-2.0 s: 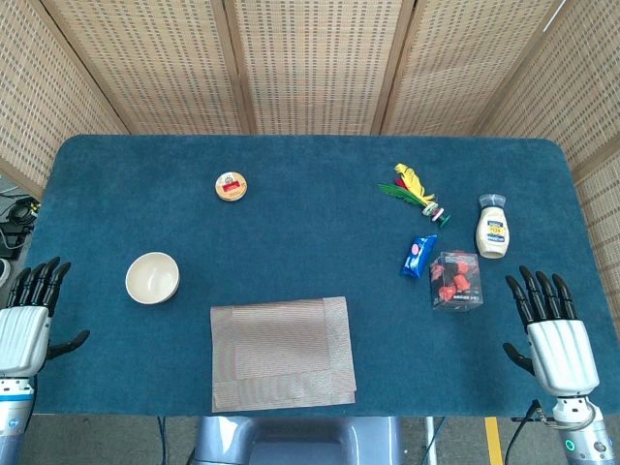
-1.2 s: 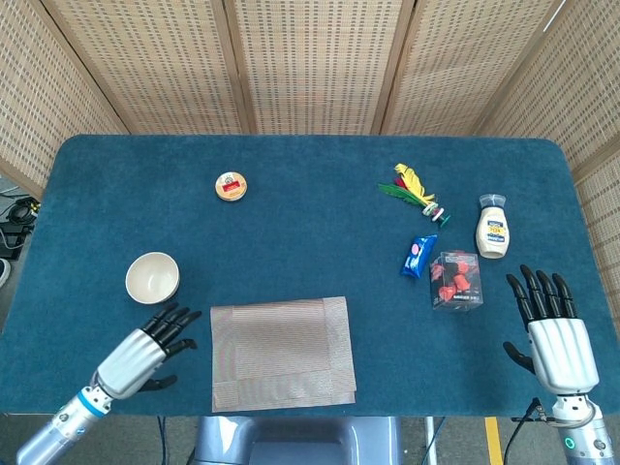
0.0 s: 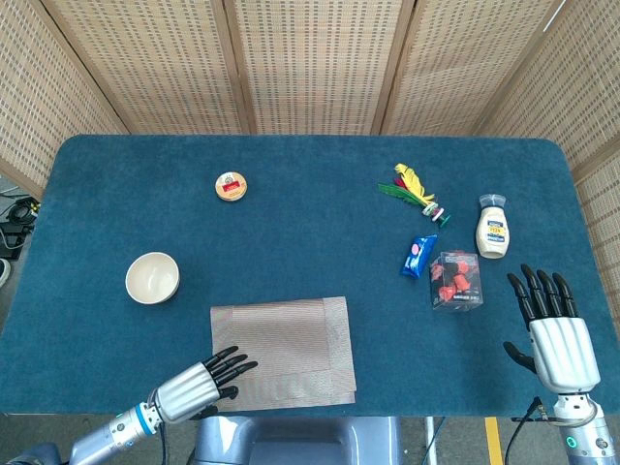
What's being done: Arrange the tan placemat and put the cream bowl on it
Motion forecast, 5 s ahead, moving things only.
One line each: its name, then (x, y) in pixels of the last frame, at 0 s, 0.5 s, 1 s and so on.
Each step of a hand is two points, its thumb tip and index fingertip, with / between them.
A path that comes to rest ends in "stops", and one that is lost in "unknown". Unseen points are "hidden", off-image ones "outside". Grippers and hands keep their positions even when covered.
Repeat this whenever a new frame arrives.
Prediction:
tan placemat: (283, 354) (283, 354) (283, 354) (284, 352) (284, 352) (283, 352) (282, 351) (269, 297) (262, 296) stops
left robot hand: (215, 410)/(233, 396) (212, 409)/(231, 395) (216, 407)/(232, 394) (222, 401)/(232, 395) (228, 390)/(233, 387) (235, 368)/(239, 365) (238, 296)/(242, 293) (190, 219)/(193, 214) (175, 230)/(173, 207) (140, 252)/(119, 195) (90, 290)/(61, 217)
right robot hand: (505, 343)/(509, 274) (505, 343)/(509, 274) (504, 343)/(508, 275) (504, 343)/(508, 275) (504, 343)/(508, 275) (504, 343)/(508, 275) (504, 342)/(507, 274) (503, 341)/(507, 272) (499, 343)/(501, 275) (464, 355)/(443, 295) (415, 370)/(373, 323)

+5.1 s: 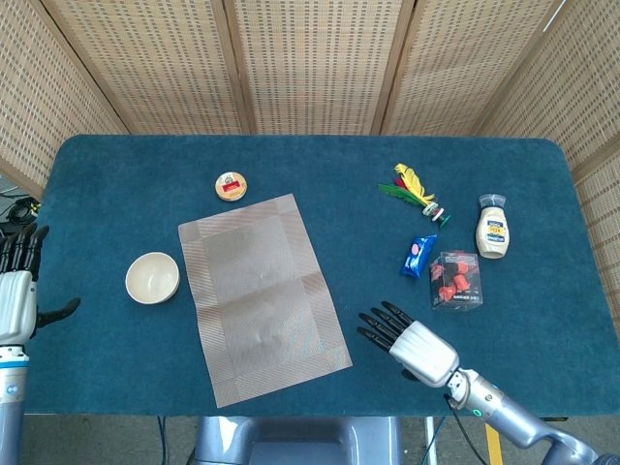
tan placemat: (264, 299) (264, 299) (264, 299) (264, 299) (267, 305) (281, 312) (304, 301) (306, 273) (324, 256) stops
left robot hand: (78, 299)/(48, 227) (82, 306)/(55, 234) (82, 307)/(57, 235) (80, 307)/(55, 236) (80, 308)/(57, 237) (80, 309)/(57, 237) (80, 307)/(56, 235) (76, 304)/(50, 232) (77, 301)/(53, 230) (114, 308)/(108, 238) (169, 325)/(189, 265)
right robot hand: (403, 373)/(357, 329) (369, 375)/(320, 335) (355, 365)/(308, 329) (341, 361)/(298, 327) (327, 358)/(300, 335) (332, 340)/(316, 330) (359, 300)/(322, 280) (341, 248)/(304, 229) (355, 217)/(322, 191) (398, 243)/(356, 197) (444, 312)/(426, 249)

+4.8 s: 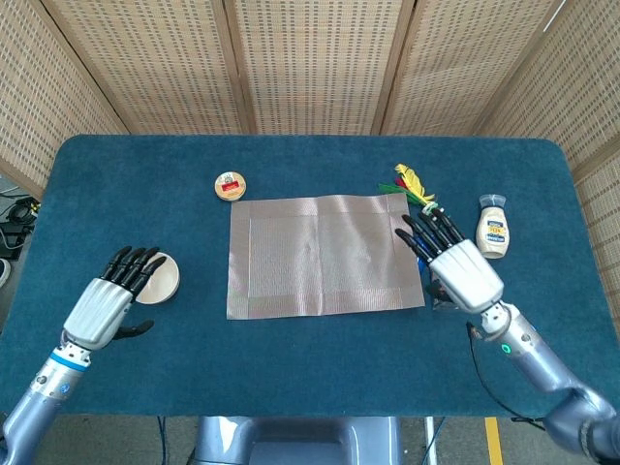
tan placemat: (324, 257) (324, 257) (324, 257) (324, 257) (325, 257) (325, 256) (309, 267) (303, 287) (290, 313) (282, 319) (282, 319)
left robot hand: (153, 323)/(165, 258) (194, 329)/(227, 277) (216, 324)/(251, 280) (220, 319)/(254, 278) (231, 318)/(264, 280) (237, 316)/(267, 288) (252, 306)/(257, 303) (255, 343)/(260, 342) (236, 374)/(242, 372) (222, 364)/(227, 362) (227, 354)/(232, 351)
right robot hand: (426, 289)/(396, 231) (471, 348)/(472, 276) (470, 348)/(475, 278) (468, 344)/(475, 274) (466, 342)/(475, 273) (464, 344)/(474, 274) (463, 344)/(473, 274) (463, 344)/(472, 275) (461, 346)/(469, 276) stops

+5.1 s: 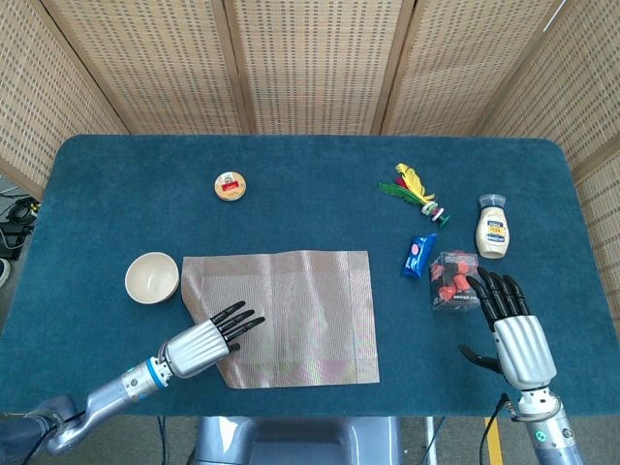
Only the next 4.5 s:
cream bowl: (152, 278) (152, 278) (152, 278) (152, 278) (152, 278) (151, 271) (187, 273) (264, 298) (289, 315) (280, 321)
left robot hand: (229, 353)/(234, 350) (225, 357)/(231, 354) (186, 355)/(221, 318) (137, 318)/(149, 277) (129, 309)/(136, 279) (134, 296)/(139, 287) (165, 294)/(169, 289) (236, 315)/(240, 311) (261, 330)/(272, 318) (249, 336)/(285, 293)

